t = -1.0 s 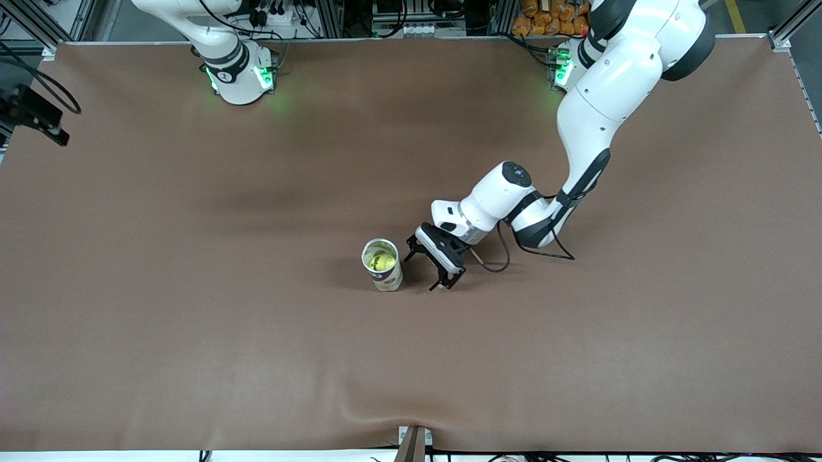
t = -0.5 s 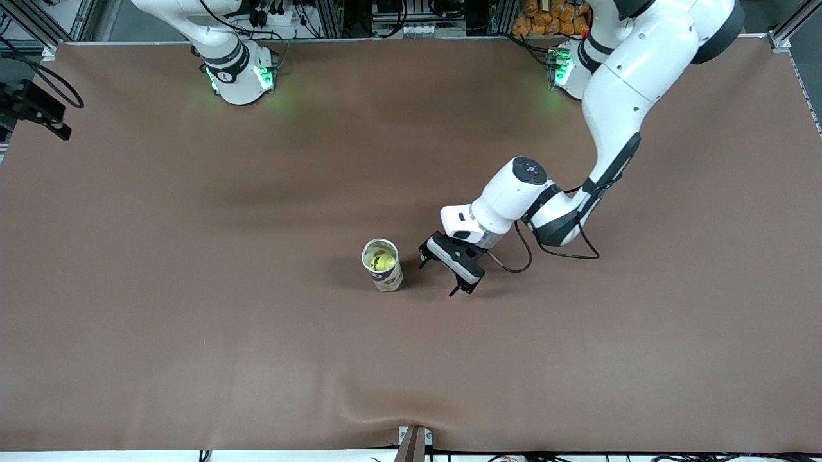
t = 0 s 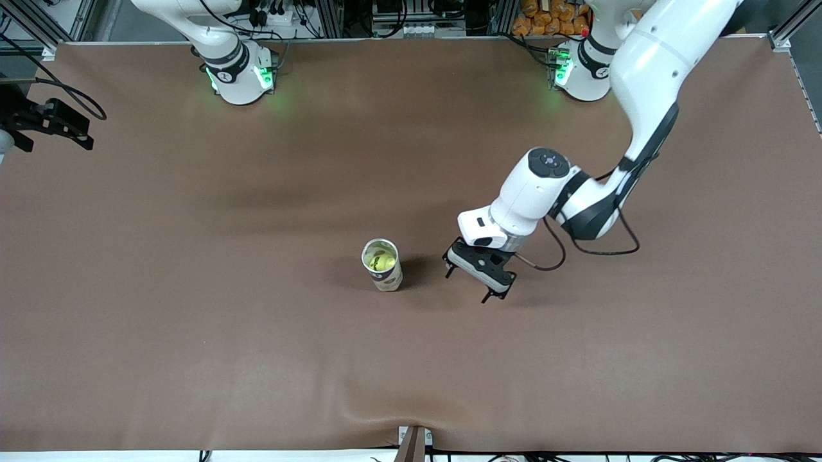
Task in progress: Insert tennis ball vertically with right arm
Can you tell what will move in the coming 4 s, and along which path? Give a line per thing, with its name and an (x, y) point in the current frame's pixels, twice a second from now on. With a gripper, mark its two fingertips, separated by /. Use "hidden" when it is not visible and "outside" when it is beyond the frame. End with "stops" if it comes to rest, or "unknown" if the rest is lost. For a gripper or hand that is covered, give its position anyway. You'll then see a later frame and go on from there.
robot's left gripper: (448, 278)/(481, 300) (477, 272)/(515, 291) (520, 261)/(567, 274) (559, 250)/(612, 259) (602, 243)/(656, 246) (664, 202)/(722, 197) (708, 180)/(764, 173) (696, 151)/(752, 145) (691, 139)/(747, 134)
robot's right gripper: (35, 148)/(90, 146) (22, 143)/(80, 142) (14, 138)/(73, 137) (2, 128)/(63, 128) stops

